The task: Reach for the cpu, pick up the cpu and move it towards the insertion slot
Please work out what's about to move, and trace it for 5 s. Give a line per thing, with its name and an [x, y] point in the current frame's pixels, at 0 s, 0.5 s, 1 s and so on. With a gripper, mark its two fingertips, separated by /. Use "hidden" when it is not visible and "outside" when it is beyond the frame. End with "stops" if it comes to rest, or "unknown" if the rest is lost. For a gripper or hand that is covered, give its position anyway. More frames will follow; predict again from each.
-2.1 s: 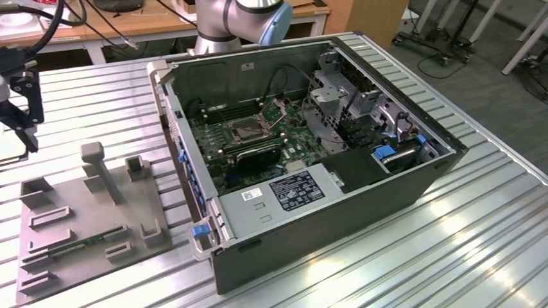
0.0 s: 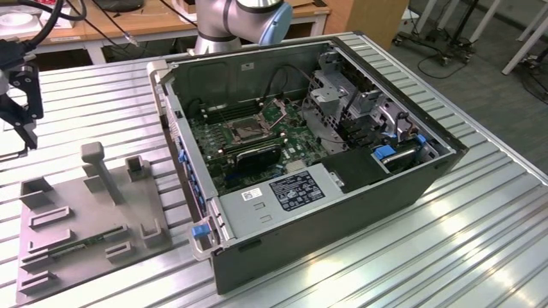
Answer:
silver square CPU: [3, 145] [9, 145] [14, 144] [19, 144] [25, 143] [27, 142] [29, 142] [31, 142] [33, 141] [36, 139] [39, 137]
black two-finger gripper: [0, 157]/[27, 149] [1, 157]/[33, 148] [1, 156]/[38, 147] [2, 155]/[43, 146] [3, 154]/[49, 145] [5, 154]/[51, 144] [7, 153]/[53, 144] [9, 153]/[55, 143] [11, 152]/[56, 143] [15, 151]/[60, 141] [19, 149]/[63, 139]

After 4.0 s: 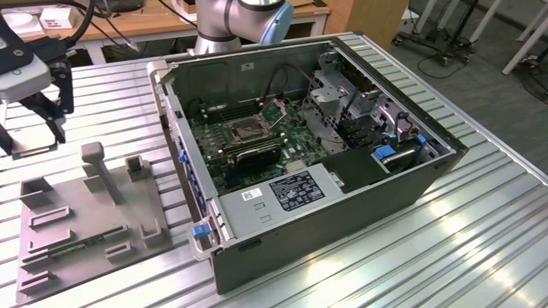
silver square CPU: [33, 141] [36, 139] [39, 137] [38, 134] [37, 133] [38, 132] [42, 130] [46, 129] [51, 128] [55, 127] [61, 126]
black two-finger gripper: [11, 152]/[56, 143] [15, 151]/[60, 141] [19, 149]/[63, 139] [17, 146]/[62, 136] [16, 145]/[61, 134] [16, 144]/[62, 133] [21, 142]/[66, 132] [26, 141]/[70, 131] [31, 140]/[74, 130] [36, 139]/[78, 129] [41, 138]/[83, 129]

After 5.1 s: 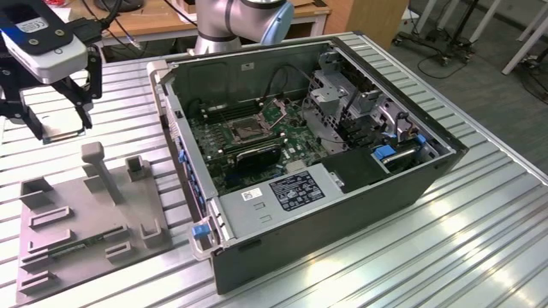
silver square CPU: [62, 126] [66, 125] [71, 124] [75, 122] [80, 122] [85, 121] [89, 120] [93, 119] [96, 119] [99, 118] [103, 118]
black two-finger gripper: [42, 138]/[84, 128] [46, 137]/[88, 127] [51, 136]/[93, 126] [56, 134]/[98, 125] [62, 133]/[102, 124] [67, 132]/[107, 123] [71, 131]/[111, 122] [75, 131]/[114, 121] [78, 130]/[117, 121] [82, 130]/[120, 120] [85, 129]/[123, 120]

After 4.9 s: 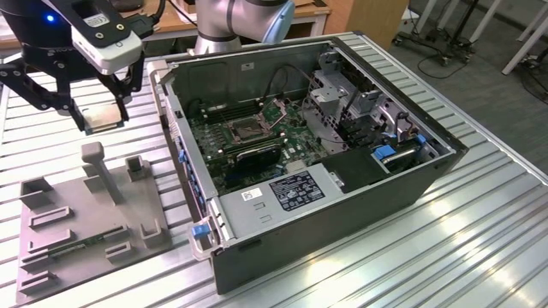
silver square CPU: [102, 118] [105, 117] [109, 117] [112, 116] [115, 115] [118, 115] [119, 115] [120, 114] [123, 113] [126, 113] [129, 112]
black two-finger gripper: [85, 129]/[122, 120] [88, 128]/[126, 119] [91, 128]/[129, 118] [95, 127]/[132, 118] [98, 126]/[135, 117] [101, 126]/[138, 116] [102, 126]/[138, 116] [103, 125]/[140, 116] [105, 125]/[142, 115] [109, 124]/[145, 114] [112, 123]/[149, 114]

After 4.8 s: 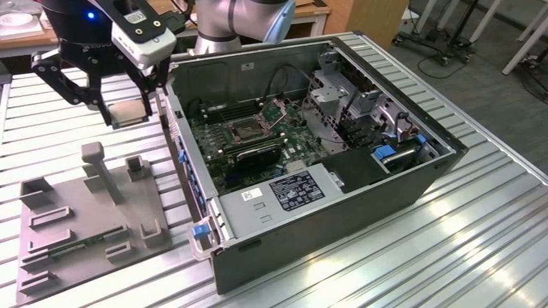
silver square CPU: [128, 113] [132, 112] [135, 111] [139, 110] [143, 109] [146, 109] [149, 108] [152, 108] [156, 107] [159, 107] [163, 106]
black two-finger gripper: [110, 123]/[147, 114] [115, 123]/[151, 113] [119, 122]/[154, 112] [122, 121]/[158, 111] [126, 120]/[161, 111] [130, 119]/[165, 110] [133, 118]/[168, 110] [137, 118]/[171, 109] [140, 117]/[175, 108] [144, 116]/[178, 108] [148, 115]/[182, 107]

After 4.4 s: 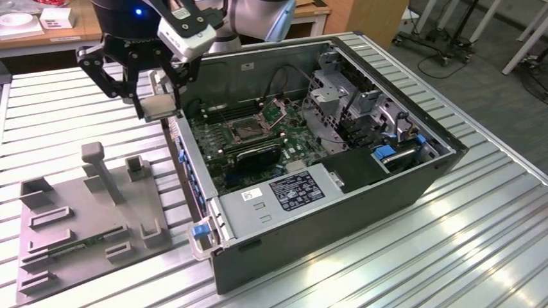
silver square CPU: [158, 107] [162, 106] [166, 105] [170, 105] [174, 104] [178, 103] [182, 102] [186, 101] [190, 100] stops
black two-finger gripper: [143, 116]/[177, 108] [147, 116]/[181, 107] [151, 115]/[185, 106] [155, 114]/[189, 105] [159, 113]/[193, 105] [163, 112]/[197, 104] [167, 111]/[200, 103] [172, 110]/[204, 102] [176, 109]/[207, 101] stops

